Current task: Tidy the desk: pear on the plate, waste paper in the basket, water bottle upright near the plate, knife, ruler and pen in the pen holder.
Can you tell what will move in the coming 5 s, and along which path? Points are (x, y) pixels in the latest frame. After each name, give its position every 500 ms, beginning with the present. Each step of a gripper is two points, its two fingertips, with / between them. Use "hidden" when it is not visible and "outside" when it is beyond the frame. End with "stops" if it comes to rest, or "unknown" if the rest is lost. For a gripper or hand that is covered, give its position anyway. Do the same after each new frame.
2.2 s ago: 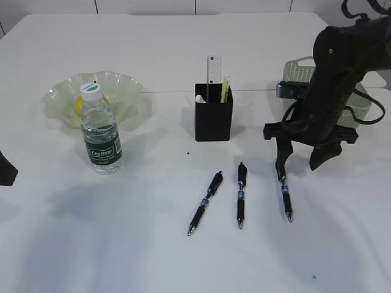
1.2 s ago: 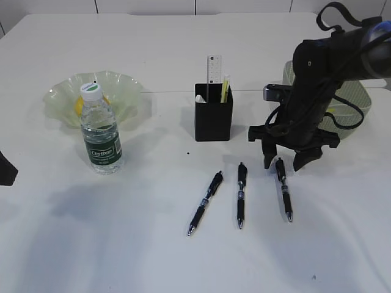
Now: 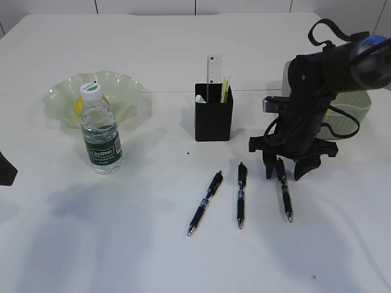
black click pen: (284, 190) (284, 190) (286, 177) (282, 133) (265, 93) (246, 85) (227, 76) (216, 78) (213, 95) (210, 106) (210, 106)
robot's right gripper: (270, 175)/(295, 176) (276, 177)/(288, 178) (280, 176)/(286, 177) (278, 117)/(283, 117) (259, 60)/(265, 60) (238, 34)/(243, 34) (216, 44)/(221, 43) (213, 66)/(217, 66) (212, 75)/(216, 75) (205, 78)/(217, 76) (215, 54)/(229, 52)

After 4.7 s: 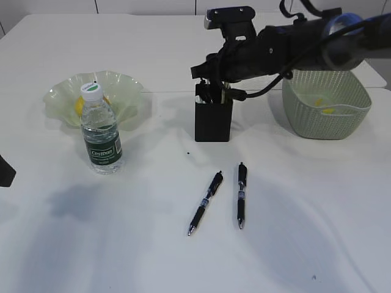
robot's left gripper: outside/(13, 179) outside/(13, 179) outside/(14, 178) outside/(16, 176) outside/(17, 174) stops
robot's right gripper: (206, 76)/(218, 73) (227, 56)/(243, 55) (250, 114)/(267, 114) (241, 160)/(259, 161) (238, 173)/(256, 175) (235, 173)/(253, 175) (235, 175)/(253, 177) (234, 175)/(252, 178) (234, 177)/(251, 179) stops

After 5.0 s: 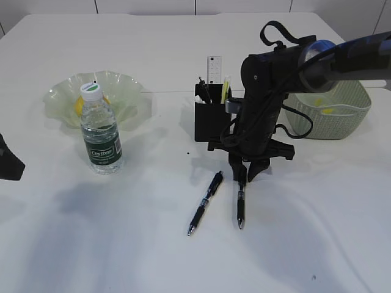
black click pen: (241, 195) (241, 195) (243, 195) (243, 194) (245, 178) (250, 131) (241, 80) (223, 50) (209, 64) (207, 84) (206, 101)
robot's right gripper: (237, 177)/(249, 178) (237, 177)/(248, 178) (238, 177)/(248, 178) (239, 176)/(246, 177) (239, 166)/(246, 167) (246, 127)/(254, 127) (239, 58)/(246, 59) (219, 17)/(226, 17) (202, 42)/(208, 41) (199, 64)/(205, 63) (195, 66)/(209, 62)

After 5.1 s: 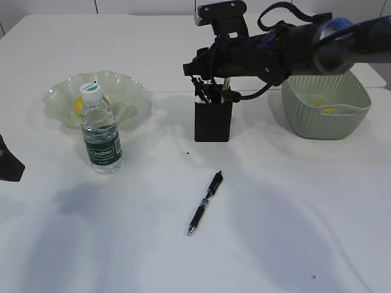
black click pen: (205, 203) (205, 203) (205, 203) (205, 203) (205, 203) (205, 203) (205, 203) (205, 203) (205, 203) (204, 202) (212, 188)
robot's left gripper: outside/(17, 172) outside/(17, 172) outside/(17, 172) outside/(18, 171) outside/(18, 168) outside/(18, 167) outside/(18, 167) outside/(18, 167) outside/(18, 165) stops
robot's right gripper: (196, 66)/(210, 63) (231, 23)/(249, 23) (248, 55)/(269, 59) (206, 93)/(227, 100) (204, 148)/(222, 155) (203, 173)/(220, 181) (204, 180)/(221, 188) (204, 186)/(220, 194) (208, 189)/(216, 193) (209, 190)/(215, 193) (217, 187)/(223, 189)

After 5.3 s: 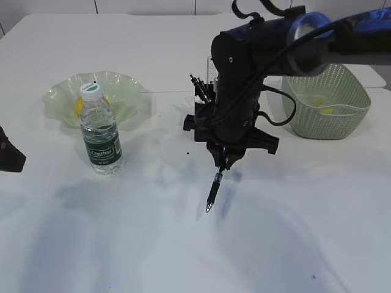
black click pen: (218, 178) (224, 125) (221, 89) (217, 52) (211, 60) (210, 65) (211, 73) (212, 82) (214, 85) (215, 88) (215, 95)
robot's right gripper: (221, 166)/(227, 168) (228, 109)/(234, 110) (236, 48)/(243, 48) (221, 27)/(226, 27) (208, 53)/(213, 52) (209, 50)/(214, 49) (205, 60)/(210, 59) (208, 67)/(213, 65) (209, 70)/(214, 69) (214, 73)/(223, 71) (213, 69)/(226, 65)

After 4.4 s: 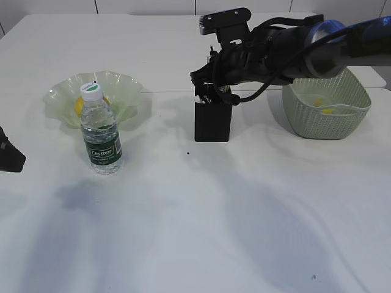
black click pen: (215, 87) (215, 93) (214, 100) stops
robot's left gripper: outside/(18, 162) outside/(18, 162) outside/(18, 162) outside/(18, 162) outside/(18, 163) outside outside outside stops
robot's right gripper: (214, 73)/(222, 71) (211, 74)/(224, 70) (238, 42)/(252, 39) (244, 94)/(257, 88) (293, 109)/(306, 105) (335, 150)/(350, 145) (356, 152)/(372, 147) outside outside outside outside

